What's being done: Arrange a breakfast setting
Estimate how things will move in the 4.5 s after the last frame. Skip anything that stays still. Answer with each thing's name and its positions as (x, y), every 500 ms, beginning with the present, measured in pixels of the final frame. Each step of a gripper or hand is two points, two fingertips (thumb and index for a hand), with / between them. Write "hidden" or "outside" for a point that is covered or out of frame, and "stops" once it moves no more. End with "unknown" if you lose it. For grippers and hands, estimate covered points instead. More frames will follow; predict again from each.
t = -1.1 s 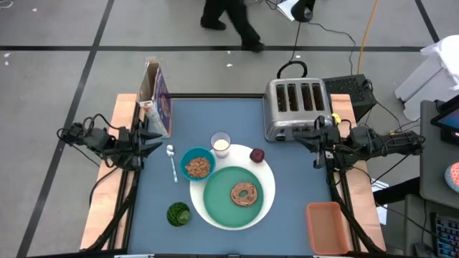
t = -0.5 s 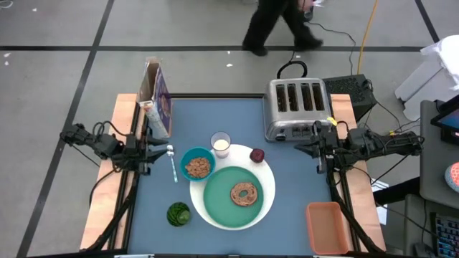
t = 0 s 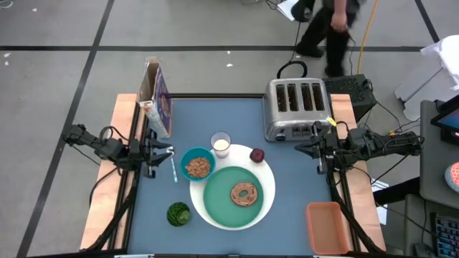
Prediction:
human hand: (346, 28)/(342, 32) (379, 33)/(375, 37) outside outside outside outside (342, 5)/(344, 11) outside outside (204, 33)/(208, 38)
robot's left gripper: (172, 146)/(172, 154) (171, 136)/(173, 143) (173, 136)/(174, 143) (173, 137)/(175, 144) (174, 138)/(175, 145) stops
robot's right gripper: (295, 147)/(295, 147) (295, 148)/(295, 148) (295, 151)/(295, 151) (290, 154)/(290, 154) stops

